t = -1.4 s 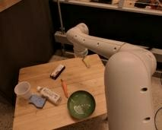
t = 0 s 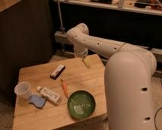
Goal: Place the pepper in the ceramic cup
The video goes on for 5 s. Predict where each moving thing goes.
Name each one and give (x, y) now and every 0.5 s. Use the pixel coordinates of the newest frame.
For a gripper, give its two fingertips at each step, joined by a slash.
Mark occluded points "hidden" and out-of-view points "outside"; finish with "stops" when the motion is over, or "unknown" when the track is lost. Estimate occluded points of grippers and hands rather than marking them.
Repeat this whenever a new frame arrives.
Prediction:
robot's right gripper: (87, 67)/(76, 58) (87, 67)/(74, 58) (87, 69)/(75, 57) (85, 69)/(74, 56) (76, 74)/(60, 66) (74, 78)/(58, 75) (73, 79)/(57, 77) (71, 84)/(55, 85) (71, 86)/(55, 87) (70, 85)/(54, 87) (68, 86)/(57, 88)

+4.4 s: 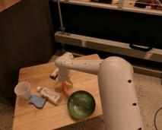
orange pepper: (65, 88) (65, 88) (64, 89) (62, 86) (51, 80) (31, 76) (21, 76) (21, 76) (22, 79) (22, 81) (22, 83)
robot's right gripper: (70, 85)/(54, 86) (69, 85)/(56, 88) (65, 87)/(60, 88) (62, 84)/(61, 84) (48, 75)/(47, 75) (23, 74)/(22, 74) (17, 72)/(16, 73) (17, 73)/(16, 74) (19, 76)/(17, 76) (23, 77)/(12, 80) (25, 77)/(8, 82)

